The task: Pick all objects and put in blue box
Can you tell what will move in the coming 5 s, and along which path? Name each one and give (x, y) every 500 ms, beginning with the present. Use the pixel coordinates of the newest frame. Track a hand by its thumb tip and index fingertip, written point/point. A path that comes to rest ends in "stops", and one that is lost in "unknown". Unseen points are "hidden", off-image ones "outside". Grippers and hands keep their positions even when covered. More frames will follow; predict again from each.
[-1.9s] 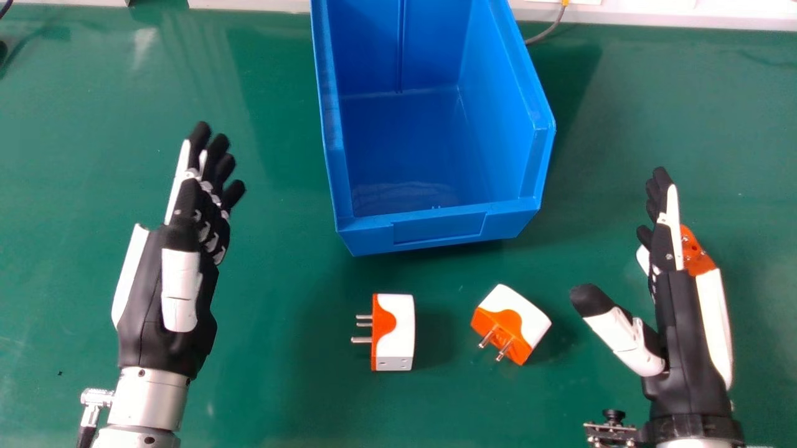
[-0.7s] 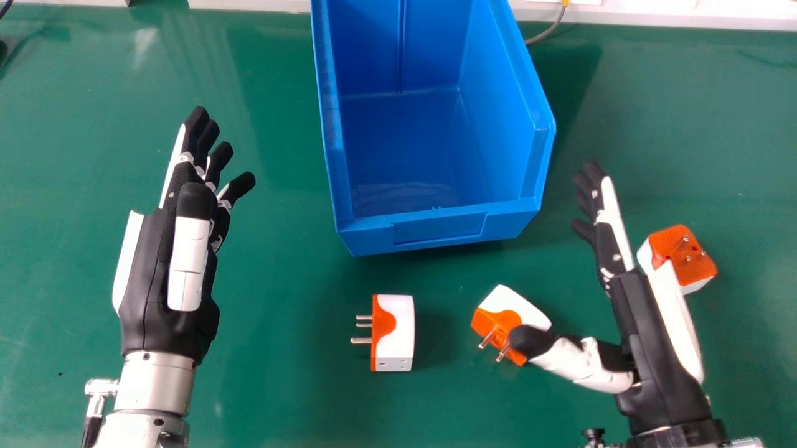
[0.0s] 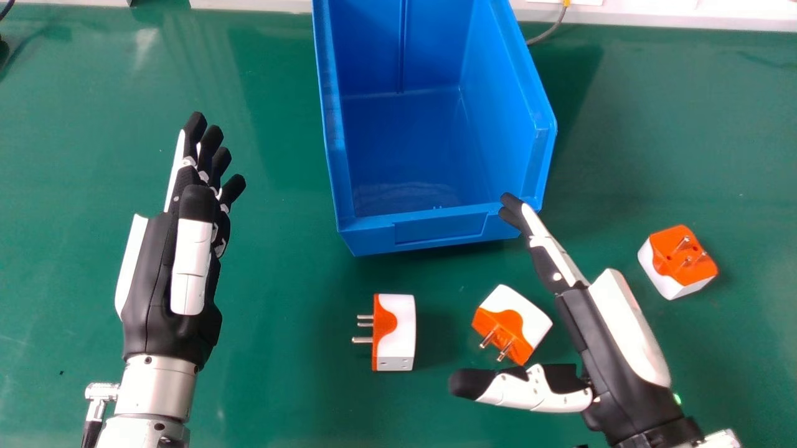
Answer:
left robot hand: (198, 192)/(197, 117) (194, 187)/(193, 112) (196, 185)/(196, 111) (198, 184)/(199, 110) (201, 183)/(202, 108) (204, 180)/(204, 108) (210, 178)/(208, 108) (214, 179)/(215, 111) (215, 181)/(220, 114) stops
right robot hand: (456, 383)/(507, 199) (433, 402)/(474, 212) (423, 411)/(452, 226) (413, 421)/(430, 241) (403, 431)/(408, 256) (399, 423)/(398, 258) (400, 412)/(395, 255) (390, 413)/(380, 261) (381, 415)/(366, 267) (384, 412)/(363, 266) (386, 409)/(361, 264)

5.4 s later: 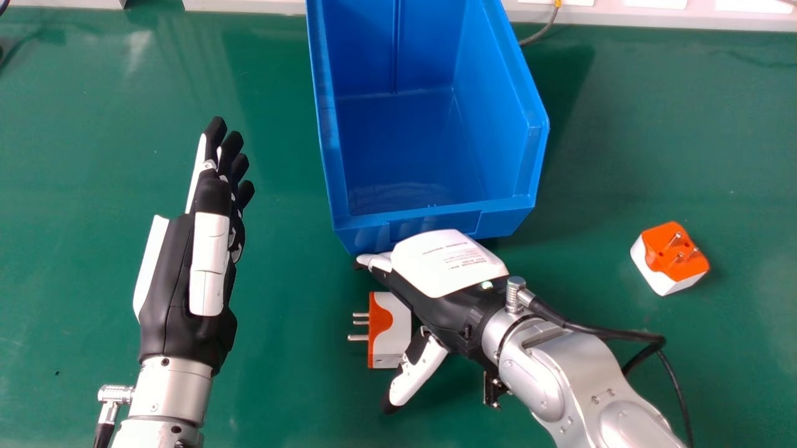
white and orange plug adapter: (391, 332) (391, 332) (391, 332) (389, 332) (385, 331) (380, 330) (379, 335) (379, 344) (379, 352) (395, 331) (411, 311)
right robot hand: (389, 407)/(359, 263) (396, 406)/(359, 266) (399, 397)/(360, 270) (400, 386)/(362, 278) (398, 383)/(364, 282) (396, 380)/(365, 287) (394, 384)/(367, 293) (392, 394)/(369, 301) (391, 403)/(371, 309) (404, 385)/(388, 287) (418, 367)/(405, 265)

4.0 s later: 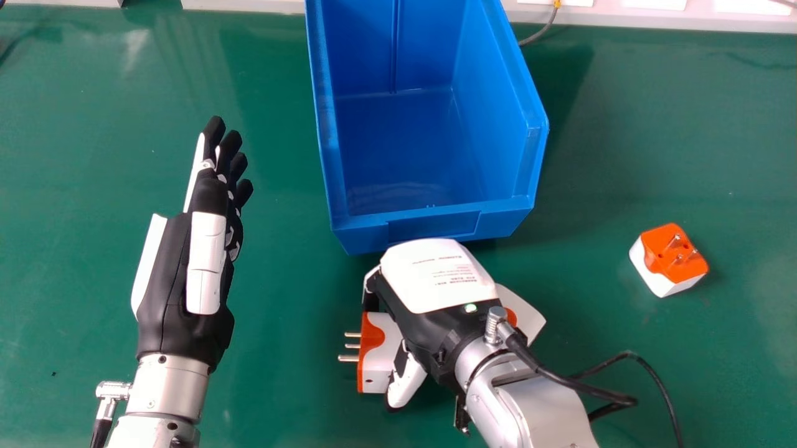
white and orange plug adapter: (379, 352) (395, 331) (411, 311) (427, 290) (441, 234) (462, 184) (461, 156) (447, 138) (437, 138) (442, 147) (454, 163)
right robot hand: (391, 403)/(371, 309) (404, 385)/(388, 287) (418, 367)/(405, 265) (431, 348)/(422, 243) (440, 295)/(440, 184) (453, 245)/(464, 133) (453, 215)/(466, 106) (445, 195)/(449, 91) (440, 191)/(435, 93) (448, 199)/(438, 104) (465, 214)/(449, 119)

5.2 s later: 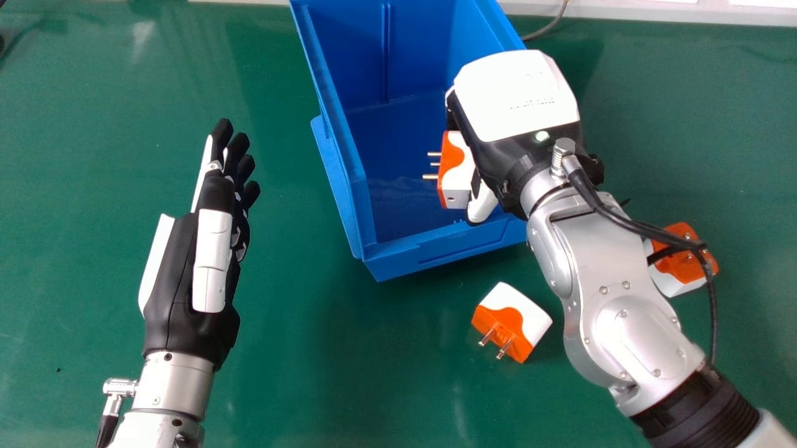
white and orange plug adapter: (458, 169) (423, 134) (440, 107) stops
right robot hand: (472, 220)/(453, 126) (468, 218)/(443, 96) (457, 228)/(440, 63) (457, 234)/(472, 51) (454, 270)/(476, 75) (451, 306)/(479, 99) (461, 343)/(485, 139) (480, 383)/(492, 191) (499, 414)/(503, 233) (492, 417)/(500, 243) (484, 417)/(496, 251)

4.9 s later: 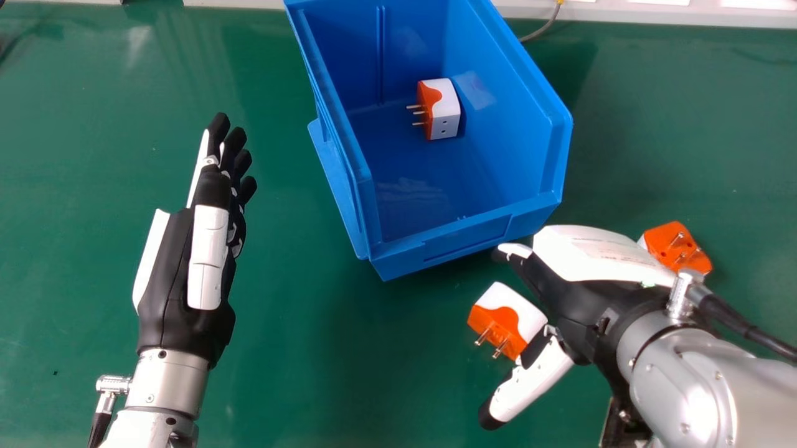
blue plastic bin: (433, 129) (433, 129) (433, 129) (433, 129) (433, 129) (430, 128) (428, 127) (419, 124) stops
right robot hand: (487, 419)/(498, 251) (471, 408)/(486, 249) (470, 407)/(490, 254) (473, 408)/(498, 259) (482, 405)/(511, 262) (485, 389)/(512, 247) (488, 373)/(513, 231) (482, 372)/(500, 233) (492, 391)/(504, 245) (497, 403)/(508, 276) (488, 385)/(496, 267)

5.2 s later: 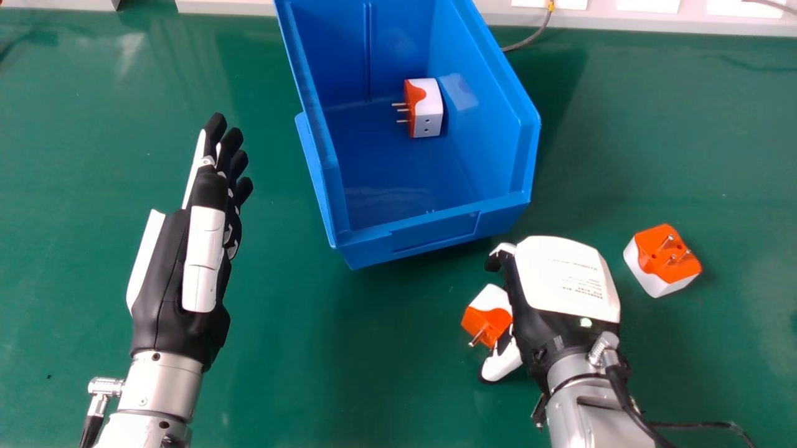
white and orange plug adapter: (499, 324) (497, 323) (493, 316) (480, 271) (489, 213) (473, 175) (459, 138) (456, 137) (445, 148) (426, 152) (418, 126)
right robot hand: (484, 377)/(491, 264) (482, 374)/(491, 277) (477, 366)/(490, 271) (461, 324)/(484, 225) (461, 270)/(490, 162) (445, 235)/(473, 120) (434, 199)/(455, 85) (446, 193)/(450, 92) (445, 200)/(435, 108) (428, 202)/(412, 114) (422, 177)/(405, 89)

